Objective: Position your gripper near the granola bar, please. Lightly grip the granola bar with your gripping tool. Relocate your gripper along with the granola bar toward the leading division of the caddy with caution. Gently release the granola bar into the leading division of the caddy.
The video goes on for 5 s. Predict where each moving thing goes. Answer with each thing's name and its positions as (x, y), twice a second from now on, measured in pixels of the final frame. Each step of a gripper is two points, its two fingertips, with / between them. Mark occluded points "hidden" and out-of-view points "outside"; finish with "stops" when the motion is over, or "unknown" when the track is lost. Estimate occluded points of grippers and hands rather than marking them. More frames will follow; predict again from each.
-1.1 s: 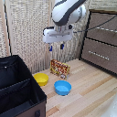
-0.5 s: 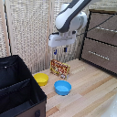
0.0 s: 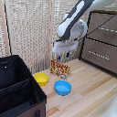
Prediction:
yellow granola bar box: (60, 69) (60, 69) (60, 69) (60, 69) (61, 67) (63, 54) (66, 41) (67, 34) (67, 32) (66, 33) (63, 37)
gripper: (69, 56)/(61, 58) (67, 61)/(59, 64) (64, 64)/(57, 67) (64, 67)/(60, 68) (63, 64)/(61, 65) (64, 52)/(62, 52) (67, 39)/(64, 39) (68, 27)/(65, 27) (68, 27)/(65, 27) (69, 29)/(66, 28) (65, 33)/(62, 33)

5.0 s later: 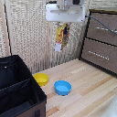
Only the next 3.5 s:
yellow granola bar box: (63, 37) (57, 43) (52, 47) (44, 54) (37, 61) (29, 68) (23, 76) (16, 83)
gripper: (65, 33)/(62, 33) (61, 38)/(57, 38) (55, 42)/(51, 42) (47, 47)/(44, 47) (40, 54)/(37, 54) (33, 61)/(30, 60) (26, 69)/(23, 68) (17, 73)/(15, 72)

